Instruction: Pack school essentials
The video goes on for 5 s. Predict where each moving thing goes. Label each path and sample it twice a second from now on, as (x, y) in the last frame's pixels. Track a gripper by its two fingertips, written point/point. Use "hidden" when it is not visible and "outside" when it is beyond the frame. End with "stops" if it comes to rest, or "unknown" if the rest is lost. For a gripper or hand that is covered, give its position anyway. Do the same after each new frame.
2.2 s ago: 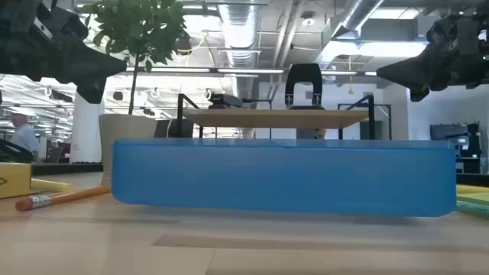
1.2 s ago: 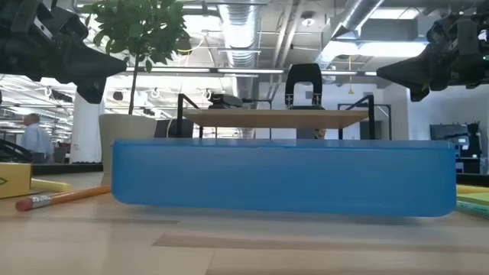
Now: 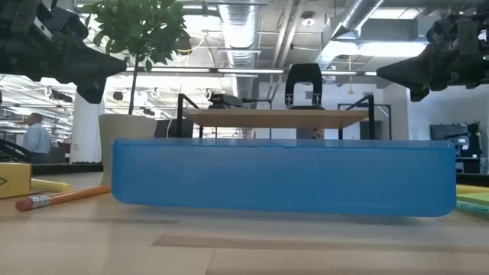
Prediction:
robot's right gripper: (377, 74)/(376, 75) (377, 74)/(376, 75) (377, 74)/(376, 75) (377, 74)/(376, 75) (377, 74)/(376, 75) (377, 74)/(376, 75) (377, 73)/(376, 74) (380, 30)/(379, 32) (359, 52)/(358, 55) (364, 101)/(363, 102) (384, 143)/(380, 147)

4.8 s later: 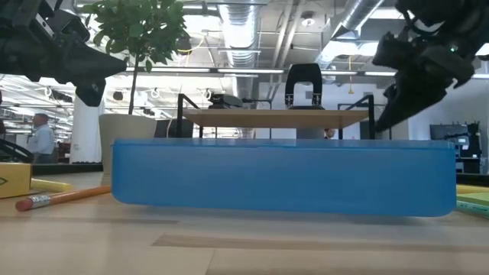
blue plastic pencil box: (283, 177) (283, 177) (283, 177) (283, 177) (283, 177) (283, 177) (283, 173) (283, 172) (285, 169) (287, 167) (288, 172)
yellow marker: (461, 189) (461, 189) (457, 184) (436, 160) (414, 136) (397, 117) hidden hidden hidden hidden (278, 119)
robot's right gripper: (376, 130)/(373, 132) (420, 174)/(412, 177) (432, 156)/(417, 162) (455, 208)/(440, 205) (433, 183)/(430, 183) (339, 93)/(338, 95) (303, 121)/(302, 122) (303, 144)/(301, 144) (308, 170)/(305, 169) (312, 184)/(310, 181) (305, 152)/(304, 151)

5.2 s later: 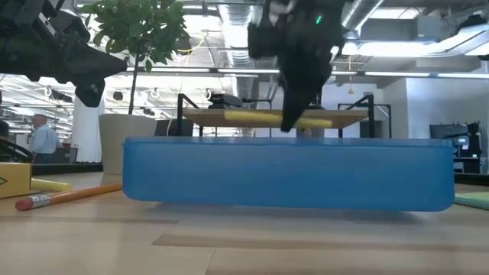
yellow marker: (278, 119) (288, 122) hidden hidden hidden hidden hidden hidden hidden hidden hidden
yellow marker: (38, 184) (38, 184) (38, 184) (38, 184) (38, 184) (38, 184) (38, 184) (38, 184) (39, 184) (40, 185) (75, 147)
robot's left gripper: (125, 68)/(125, 68) (125, 68)/(125, 68) (125, 68)/(125, 68) (125, 68)/(125, 68) (115, 52)/(115, 52) (113, 46)/(113, 46) (113, 63)/(108, 59) (94, 131)/(77, 127) (47, 166)/(17, 166) (30, 193)/(9, 197) (71, 149)/(70, 149)
robot's right gripper: (286, 129)/(286, 129) (292, 138)/(291, 140) (295, 146)/(293, 153) (223, 96)/(229, 114) (195, 74)/(202, 92) (194, 75)/(200, 91) (194, 75)/(200, 91) (194, 75)/(200, 91) (194, 75)/(200, 91) (194, 75)/(200, 90) (198, 64)/(203, 80)

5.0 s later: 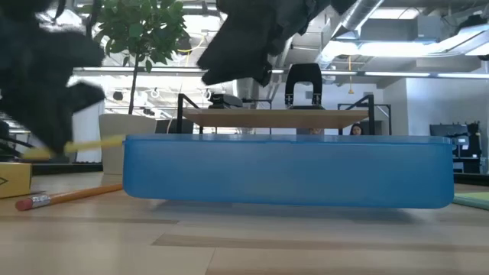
blue plastic pencil box: (288, 170) (288, 170) (288, 171) (288, 172) (288, 173) (288, 173) (288, 173) (281, 172) (270, 170) stops
yellow marker: (75, 147) (171, 84) hidden hidden hidden hidden hidden hidden hidden hidden hidden
teal pencil: (463, 201) (463, 201) (463, 201) (463, 201) (463, 201) (463, 201) (463, 201) (453, 181) (437, 147) (400, 99) (339, 116)
robot's left gripper: (71, 149)/(70, 149) (166, 74)/(165, 74) (253, 154)/(252, 154) (258, 165)/(252, 164) (243, 85)/(239, 79) outside outside outside (171, 1)/outside (171, 2)/outside outside
robot's right gripper: (198, 64)/(203, 80) (258, 11)/(262, 24) (295, 14)/(297, 25) (348, 49)/(351, 56) (415, 135)/(419, 138) (402, 155)/(412, 160) (429, 200)/(439, 200) (423, 209)/(426, 209) (381, 142)/(381, 142) (335, 90)/(336, 90) (251, 65)/(252, 66)

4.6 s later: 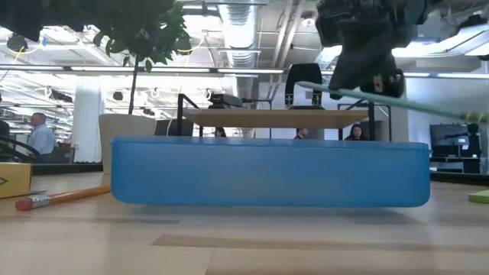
teal pencil: (397, 102) (317, 121) (258, 134) hidden hidden hidden hidden hidden hidden hidden hidden
robot's left gripper: (171, 2)/outside outside outside outside (136, 23)/(130, 13) (109, 126)/(109, 120) (115, 161)/(118, 158) (120, 182)/(124, 182) (120, 168)/(124, 168) (110, 176)/(115, 176) (109, 192)/(115, 193)
robot's right gripper: (327, 91)/(327, 91) (239, 79)/(239, 79) (227, 130)/(227, 133) (280, 89)/(278, 96) (371, 101)/(367, 109) (377, 104)/(376, 113) (374, 101)/(373, 111) (375, 101)/(374, 110) (371, 99)/(370, 109) (369, 99)/(368, 109) (365, 98)/(365, 108)

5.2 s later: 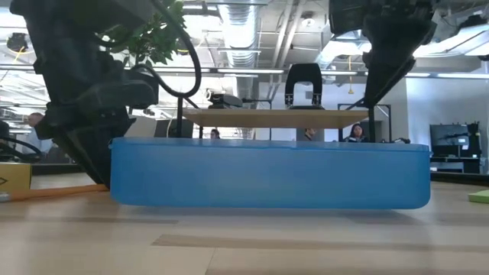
orange pencil: (67, 191) (71, 182) (132, 122) (200, 84) (238, 101) hidden hidden hidden hidden hidden hidden
robot's left gripper: (107, 195)/(113, 196) (124, 186)/(124, 186) (148, 138)/(148, 138) (228, 71)/(228, 71) (284, 106)/(284, 106) (276, 127)/(277, 123) (274, 84)/(271, 76) (242, 16)/(236, 0) outside (148, 24)/(133, 9) outside
robot's right gripper: (365, 98)/(365, 108) (364, 99)/(364, 108) (364, 100)/(364, 109) (382, 73)/(383, 81) (380, 46)/(382, 53) (380, 48)/(382, 54) (358, 49)/(362, 54) (357, 76)/(361, 78) (333, 74)/(337, 78) (323, 69)/(327, 75) outside/(302, 3)

